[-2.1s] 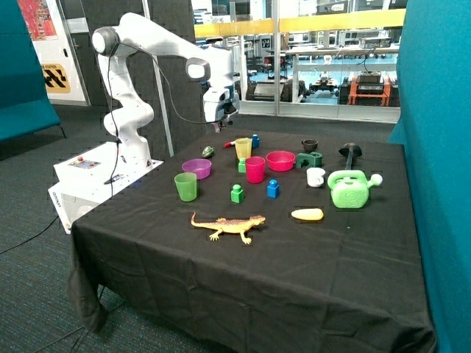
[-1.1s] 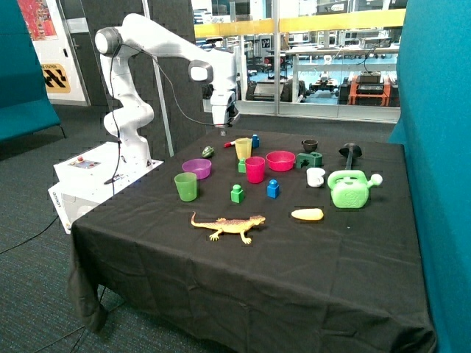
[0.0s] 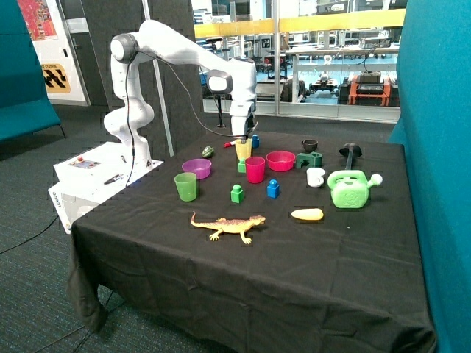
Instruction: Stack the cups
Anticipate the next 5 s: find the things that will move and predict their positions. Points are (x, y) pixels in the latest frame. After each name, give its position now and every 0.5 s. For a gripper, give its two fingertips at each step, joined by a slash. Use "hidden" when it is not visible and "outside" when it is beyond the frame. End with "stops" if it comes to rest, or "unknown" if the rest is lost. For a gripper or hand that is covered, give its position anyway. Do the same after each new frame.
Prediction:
red plastic cup: (255, 170) (255, 170) (255, 170) (255, 170) (255, 170) (255, 170) (255, 170) (256, 170) (256, 169) (256, 164) (252, 152)
gripper: (245, 143)/(246, 140) (251, 148)/(253, 145) (255, 152)/(256, 149) (256, 156)/(258, 153) (256, 158)/(257, 155) (256, 160)/(257, 157) (257, 162)/(258, 160) (257, 163)/(258, 160) (258, 162)/(258, 161) (258, 155)/(258, 154) (254, 143)/(254, 143)

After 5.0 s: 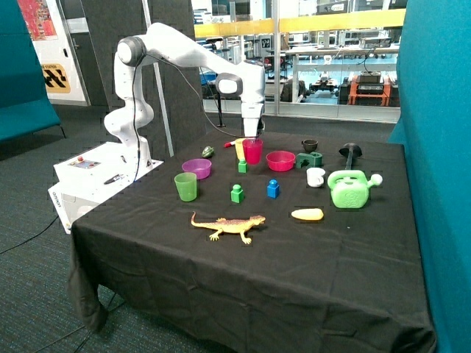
red plastic cup: (252, 152) (251, 141) (249, 132) (245, 126) (240, 124) (238, 125) (240, 126) (241, 128) (241, 130) (242, 133) (242, 135)
gripper: (254, 143)/(254, 143) (252, 133)/(252, 133) (250, 124)/(250, 124) (245, 119)/(245, 119) (239, 117)/(239, 117) (237, 119)/(237, 119) (239, 120)/(239, 120) (241, 122)/(241, 122) (241, 123)/(241, 123) (241, 127)/(241, 126) (242, 128)/(242, 128)

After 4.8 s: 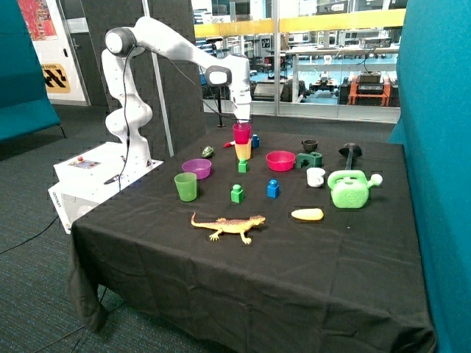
red plastic cup: (242, 135) (243, 136) (243, 139) (242, 140) (243, 144) stops
gripper: (242, 128)/(241, 128) (242, 129)/(242, 129) (242, 132)/(242, 131) (241, 134)/(241, 133) (242, 135)/(240, 133) (243, 134)/(241, 130) (241, 132)/(240, 129) (235, 133)/(235, 129) (227, 136)/(229, 132) (218, 140)/(221, 136) (210, 145)/(215, 141)

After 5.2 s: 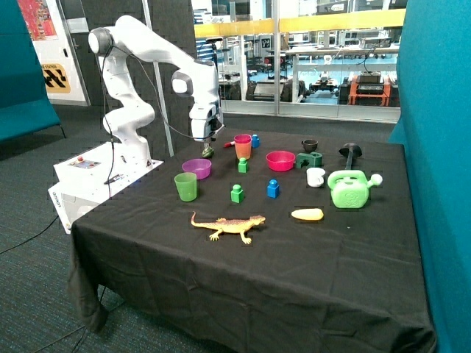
gripper: (209, 147)/(213, 142) (203, 151)/(208, 146) (195, 155)/(202, 150) (185, 159)/(193, 154) (179, 163)/(187, 158) (182, 167)/(190, 162) (186, 172)/(193, 166) (188, 176)/(195, 170) (192, 179)/(198, 173) stops

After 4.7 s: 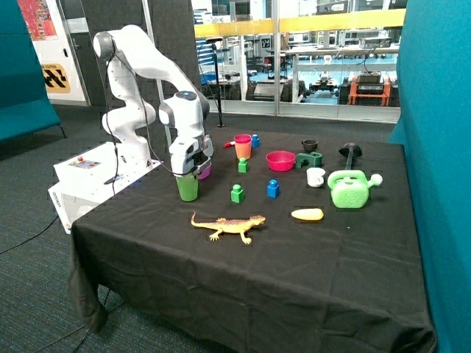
green plastic cup: (188, 187) (188, 186) (188, 186) (190, 181) (196, 172) (208, 157) (218, 147) (225, 139) (231, 134) (237, 129) (241, 126)
gripper: (194, 179)/(198, 176) (194, 177)/(195, 177) (194, 177)/(194, 176) (195, 172)/(195, 172) (199, 161)/(199, 161) (210, 149)/(210, 148) (220, 137)/(220, 136) (226, 130)/(226, 130) (231, 125)/(231, 125) (236, 121)/(236, 121) (241, 118)/(241, 118)

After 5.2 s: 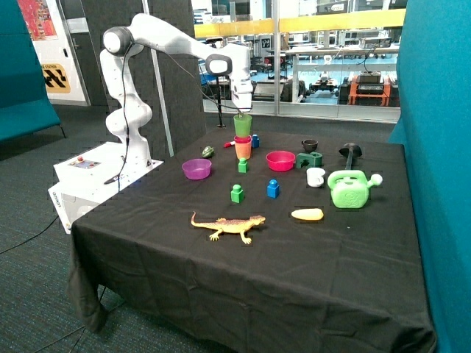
green plastic cup: (243, 125) (244, 126) (245, 128) (244, 131) (242, 133) (241, 134) (241, 134) (241, 134) (241, 136) (242, 140) (243, 141)
gripper: (242, 118)/(242, 118) (244, 118)/(244, 118) (245, 121)/(244, 121) (244, 124)/(244, 124) (241, 126)/(241, 126) stops

